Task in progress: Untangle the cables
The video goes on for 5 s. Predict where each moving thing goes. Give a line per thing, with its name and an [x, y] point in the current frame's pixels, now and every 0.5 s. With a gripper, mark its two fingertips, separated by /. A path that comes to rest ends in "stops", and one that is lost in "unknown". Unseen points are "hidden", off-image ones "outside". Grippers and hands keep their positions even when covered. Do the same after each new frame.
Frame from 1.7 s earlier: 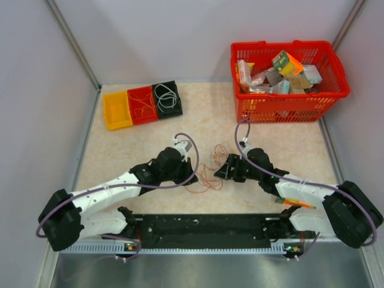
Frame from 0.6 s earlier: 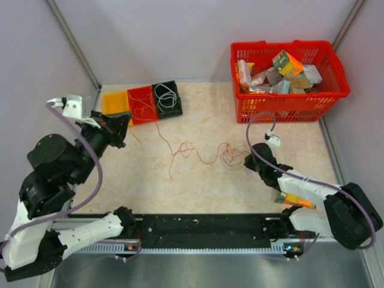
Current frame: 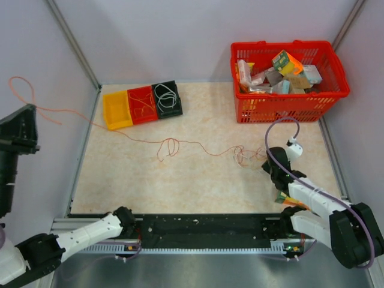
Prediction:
long orange cable: [129, 132] [140, 136] [141, 138] [132, 137] [123, 136] [113, 129] [93, 148] [146, 132] [170, 142] [177, 167] [178, 168]
orange cable: [246, 154] [243, 154] [239, 154] [235, 152] [232, 151] [235, 156] stops
orange cable: [251, 154] [247, 155] [242, 155] [239, 154] [236, 154] [238, 157] stops
thin white cable: [245, 160] [243, 162] [241, 165] [240, 168] [238, 171] stops
robot's left gripper: [35, 102]/[35, 102] [64, 101]/[64, 101] [75, 102]/[75, 102] [72, 104]/[72, 104] [71, 106]/[71, 106] [64, 110]/[64, 110] [86, 113]/[86, 113] [158, 115]/[158, 115] [169, 133]/[169, 133] [183, 157]/[184, 157] [179, 159]/[197, 161]
robot's right gripper: [268, 162]/[268, 162] [252, 162]/[260, 166] [208, 170]/[220, 165] [187, 169]/[194, 157] [172, 147]/[176, 141] [218, 131]/[218, 131] [247, 151]/[247, 151] [243, 155]/[243, 155] [241, 155]/[241, 155] [242, 159]/[242, 159] [242, 161]/[242, 161]

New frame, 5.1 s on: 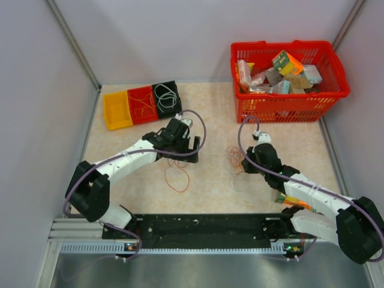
long orange cable: [178, 168] [180, 169] [186, 167] [187, 166] [174, 151] [159, 132] [123, 102] [114, 95] [112, 95] [109, 86] [113, 94]
robot's left gripper: [178, 157]/[197, 160] [190, 169]/[207, 174] [180, 147]/[200, 151] [175, 154]/[190, 156] [182, 158]/[184, 158] [163, 139]/[163, 139] [114, 96]/[114, 96] [105, 90]/[105, 90] [99, 90]/[99, 90] [96, 81]/[96, 81] [102, 92]/[102, 92]
robot's right gripper: [242, 162]/[242, 162] [242, 163]/[242, 163] [242, 163]/[242, 163] [241, 163]/[241, 163] [241, 164]/[241, 164] [241, 163]/[241, 163] [240, 164]/[240, 164] [238, 165]/[238, 165] [237, 166]/[237, 166] stops

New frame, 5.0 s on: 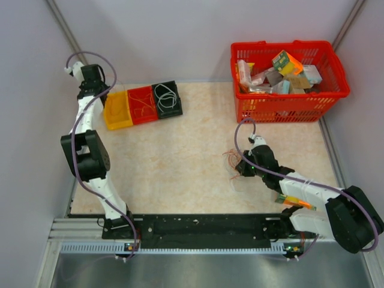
long orange cable: [113, 94] [115, 106] [116, 108] stops
orange cable: [233, 160] [233, 160] [225, 167] [219, 172] [220, 171] [221, 171] [221, 169] [218, 149] [197, 142] [177, 138] [158, 135]
robot's left gripper: [101, 91]/[101, 91] [111, 103]/[111, 103] [108, 113]/[119, 98] [164, 149]/[178, 141] [196, 167]/[210, 171] [214, 168]/[223, 172] [223, 175]/[223, 175] [207, 139]/[207, 139] [90, 106]/[90, 106] [172, 118]/[172, 118] [164, 123]/[164, 123]
robot's right gripper: [236, 167]/[236, 167] [236, 167]/[236, 167] [235, 169]/[235, 169] [213, 180]/[218, 178] [234, 170]/[246, 171] [241, 175]/[251, 178] [239, 178]/[249, 181] [234, 180]/[239, 181] [244, 168]/[249, 171] [239, 167]/[246, 168] [240, 167]/[247, 167]

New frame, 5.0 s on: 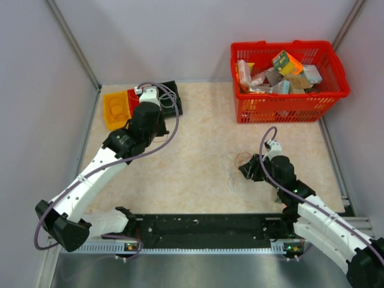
orange cable: [158, 134] [168, 145] [171, 149] [172, 150] [171, 150] [169, 148] [160, 147] [147, 134] [137, 120] [159, 138] [163, 148]
robot's left gripper: [164, 122]/[164, 122] [167, 134]/[167, 134] [175, 146]/[176, 146] [171, 143]/[186, 143] [170, 144]/[188, 145] [179, 146]/[180, 146] [166, 138]/[166, 138] [133, 111]/[133, 111] [143, 103]/[143, 103] [173, 136]/[173, 136] [172, 146]/[180, 145]

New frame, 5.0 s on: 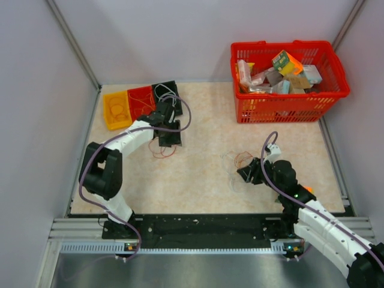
orange cable: [163, 149] [163, 148] [164, 147] [167, 148] [150, 130] [128, 109] [119, 102] [119, 106] stops
robot's left gripper: [171, 146]/[181, 145] [151, 143]/[165, 139] [156, 141]/[172, 140] [170, 142]/[171, 142] [156, 137]/[156, 137] [119, 101]/[119, 101] [122, 100]/[122, 100] [113, 106]/[117, 99] [144, 112]/[152, 103] [214, 168]/[220, 169] [222, 156]/[234, 159]
robot's right gripper: [238, 170]/[245, 169] [238, 170]/[245, 169] [238, 170]/[245, 169] [238, 170]/[245, 169] [238, 170]/[245, 169] [238, 170]/[245, 169] [238, 170]/[245, 169] [238, 170]/[245, 169] [247, 169]/[255, 171] [247, 164]/[254, 166] [238, 168]/[240, 168]

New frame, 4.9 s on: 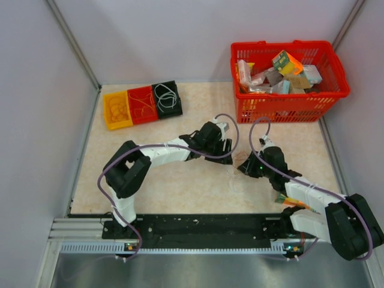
orange cable: [243, 160] [243, 160] [242, 160] [241, 160] [240, 160] [237, 159] [234, 159] stops
thin white cable: [234, 171] [234, 171] [234, 171] [233, 170] [225, 163] [208, 142] hidden hidden [164, 149] [169, 158] [168, 161]
robot's left gripper: [221, 161]/[232, 163] [223, 156]/[235, 158] [228, 154]/[236, 151] [230, 156]/[233, 154] [226, 151]/[226, 151] [201, 127]/[201, 127] [87, 101]/[87, 101] [150, 102]/[150, 102] [155, 122]/[155, 122] [173, 149]/[173, 149] [171, 149]/[183, 148]
robot's right gripper: [238, 167]/[240, 168] [242, 165]/[244, 166] [242, 166]/[244, 167] [242, 167]/[245, 168] [237, 168]/[243, 169] [239, 165]/[249, 168] [241, 164]/[252, 167] [238, 165]/[248, 167] stops

